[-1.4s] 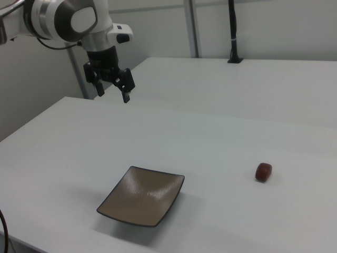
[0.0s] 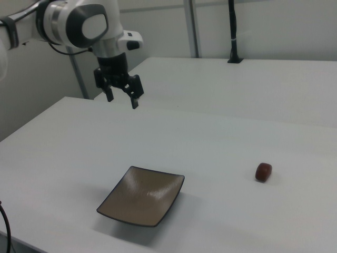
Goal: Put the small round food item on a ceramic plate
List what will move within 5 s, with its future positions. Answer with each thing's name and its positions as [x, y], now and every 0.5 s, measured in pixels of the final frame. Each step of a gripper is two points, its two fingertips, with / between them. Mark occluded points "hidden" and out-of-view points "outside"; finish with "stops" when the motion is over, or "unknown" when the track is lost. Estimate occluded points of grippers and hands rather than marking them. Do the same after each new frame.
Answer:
small reddish-brown food item: [263, 172] [263, 172] [263, 172] [263, 172] [263, 172] [263, 172] [263, 172] [263, 172] [263, 172] [251, 160] [236, 145]
gripper: [136, 107]/[113, 101] [179, 104]/[159, 96] [219, 111]/[198, 101] [249, 126]/[229, 115] [271, 149]/[248, 140] [278, 166]/[254, 157] [276, 169]/[251, 161] [275, 169]/[253, 163] [271, 171]/[259, 167] [267, 170]/[263, 169] [264, 152]/[260, 151]

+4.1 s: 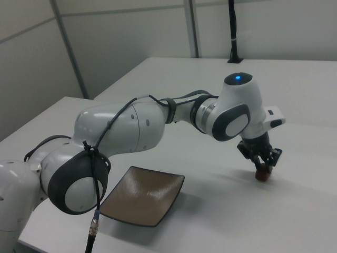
small reddish-brown food item: [263, 172] [247, 157] [232, 141] [209, 129] [163, 133] [142, 152] [136, 175] [142, 191] [144, 198] stops
gripper: [270, 171]/[260, 168] [267, 169]/[263, 168] [258, 144]/[254, 144] [209, 123]/[206, 122] [162, 128]/[158, 127] [137, 152]/[133, 152] [141, 177]/[137, 177] [147, 192]/[143, 192] [152, 194]/[140, 193] [157, 171]/[132, 168] [139, 123]/[114, 121]

